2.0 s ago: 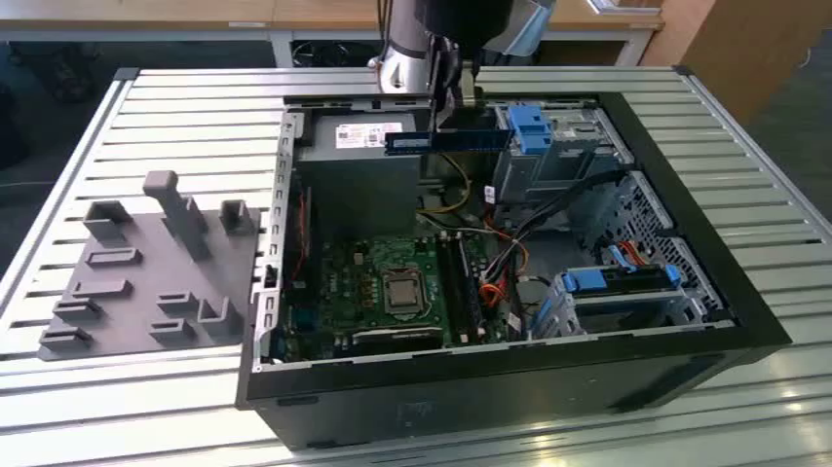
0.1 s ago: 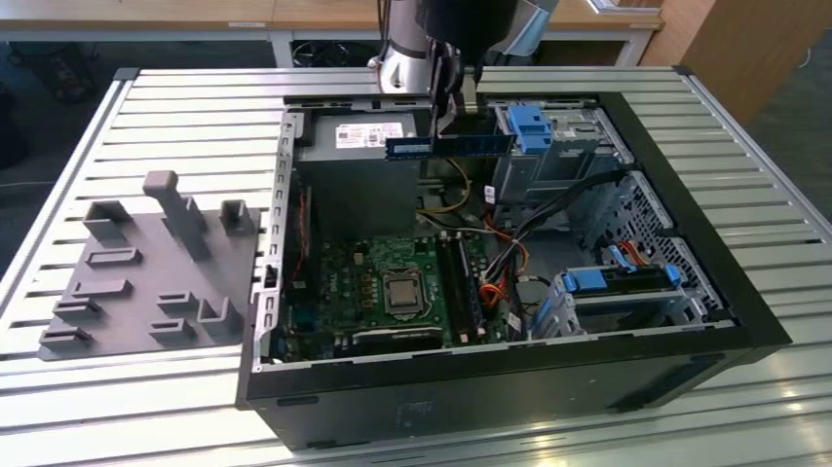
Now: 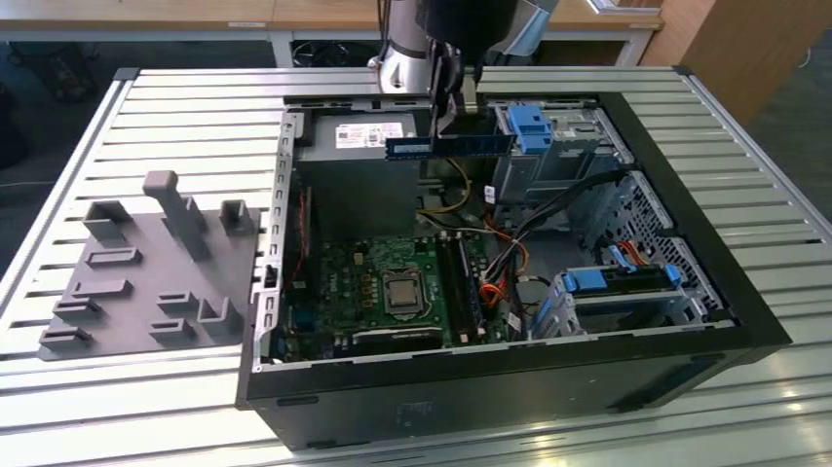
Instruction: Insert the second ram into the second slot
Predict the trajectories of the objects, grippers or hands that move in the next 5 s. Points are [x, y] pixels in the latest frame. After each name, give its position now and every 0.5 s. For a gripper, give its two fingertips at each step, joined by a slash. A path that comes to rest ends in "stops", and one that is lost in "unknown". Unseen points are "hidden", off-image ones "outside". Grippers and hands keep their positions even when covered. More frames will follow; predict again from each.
blue RAM stick: [449, 147] [450, 150] [451, 152] [451, 153] [452, 154] [452, 155] [453, 158] [454, 161] [455, 166] [457, 171] [457, 175]
gripper: [442, 148]/[442, 150] [442, 151]/[443, 154] [443, 154]/[444, 156] [443, 154]/[444, 157] [443, 156]/[444, 158] [444, 157]/[444, 160] [444, 159]/[445, 162] [445, 161]/[445, 164] [446, 166]/[446, 169] [447, 172]/[448, 175] [448, 176]/[449, 179]

